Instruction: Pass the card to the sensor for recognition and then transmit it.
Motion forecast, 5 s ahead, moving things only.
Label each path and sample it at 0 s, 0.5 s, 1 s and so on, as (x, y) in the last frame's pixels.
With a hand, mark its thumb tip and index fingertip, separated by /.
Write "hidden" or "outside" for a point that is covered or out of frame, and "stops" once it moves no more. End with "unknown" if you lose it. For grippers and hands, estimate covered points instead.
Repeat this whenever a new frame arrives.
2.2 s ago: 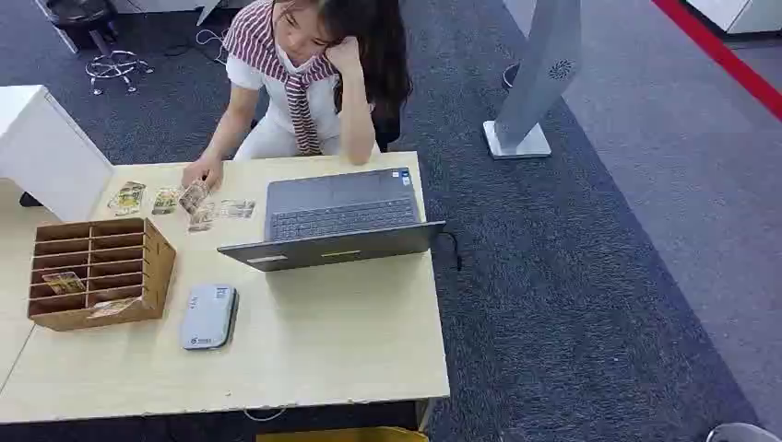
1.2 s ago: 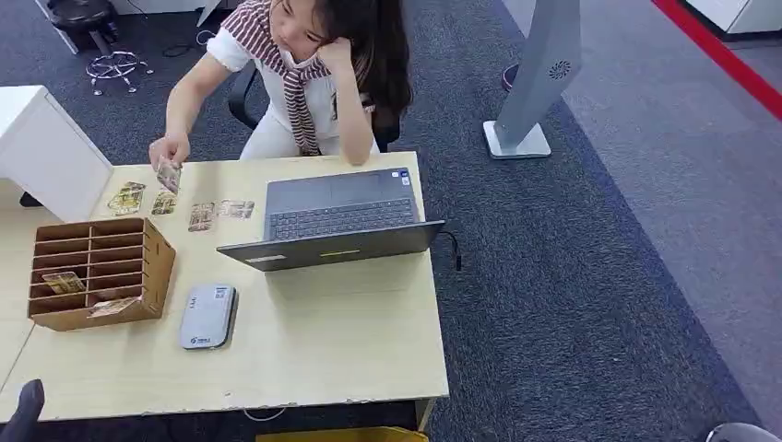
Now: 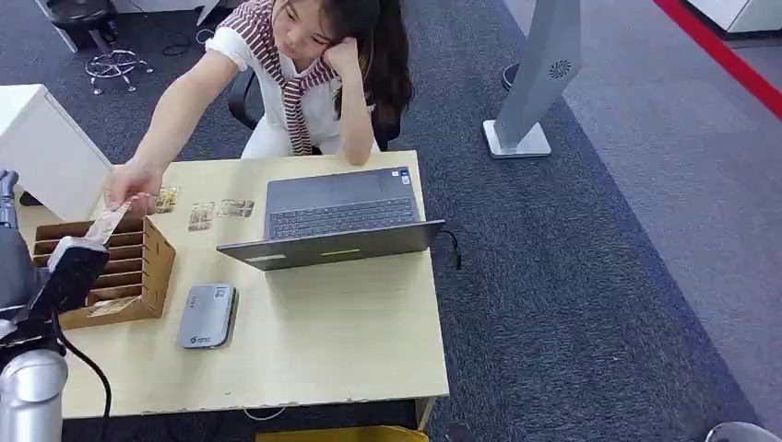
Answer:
pink printed card: (108, 223) (95, 218) (92, 209) (86, 195) (102, 215) (129, 250) (155, 275) (182, 291) (198, 296) (203, 303) (206, 310)
robot hand: (71, 242)/(11, 173) (102, 234)/(49, 145) (106, 213)/(78, 164) (92, 200)/(88, 187) (108, 221)/(104, 209) (134, 258)/(130, 245) (159, 281)/(157, 269) (187, 297)/(186, 284) (204, 303)/(202, 290) (209, 310)/(207, 297) (211, 316)/(210, 303)
human hand on the left: (114, 205)/(125, 208) (107, 201)/(120, 204) (102, 196)/(115, 200) (119, 188)/(128, 197) (214, 196)/(212, 203) (251, 201)/(244, 210) stops
human hand on the right: (349, 43)/(335, 45) (347, 44)/(332, 46) (347, 44)/(332, 46) (347, 44)/(333, 46) (342, 45)/(327, 49) (336, 47)/(320, 51) stops

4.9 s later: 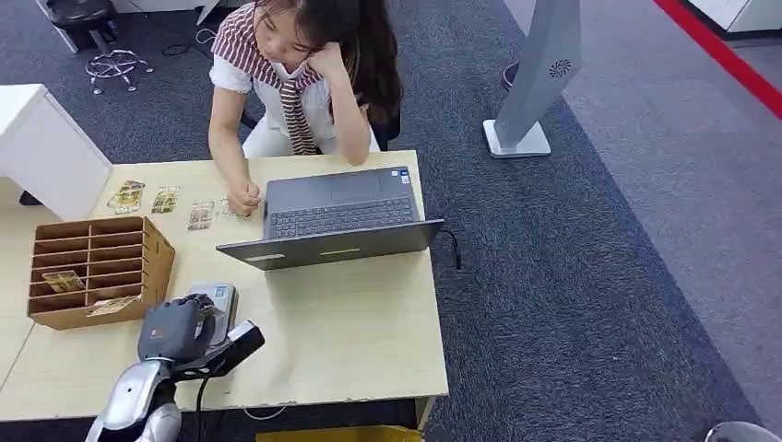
pink printed card: (205, 310) (209, 311) (207, 309) (186, 270) (141, 184) (119, 164) (143, 177) (191, 185) (224, 201) stops
robot hand: (210, 316)/(209, 303) (214, 317)/(213, 304) (211, 316)/(210, 303) (191, 277)/(189, 264) (144, 194)/(143, 179) (122, 171)/(119, 156) (129, 192)/(95, 130) (139, 248)/(92, 174) (138, 330)/(97, 266) (115, 358)/(83, 291) (110, 360)/(83, 291)
human hand on the left: (253, 203)/(246, 211) (253, 203)/(246, 211) (253, 203)/(246, 211) (253, 203)/(246, 211) (136, 162)/(154, 199) (117, 156)/(127, 170) (130, 178)/(119, 187) (172, 198)/(157, 204) (198, 219)/(186, 222) (191, 215)/(182, 219) (191, 215)/(182, 219)

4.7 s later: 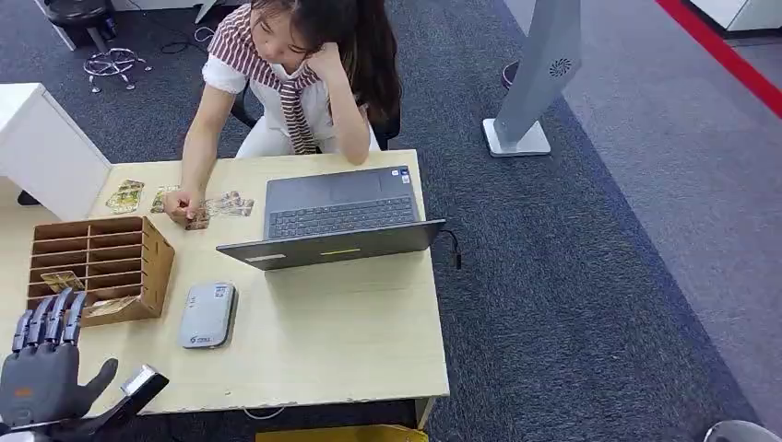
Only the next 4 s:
robot hand: (114, 361)/(83, 293) (108, 359)/(83, 289) (106, 331)/(78, 263) (110, 328)/(82, 260) (116, 330)/(89, 263) (113, 323)/(99, 280) (108, 315)/(104, 294) (104, 308)/(101, 293) (101, 303)/(99, 288)

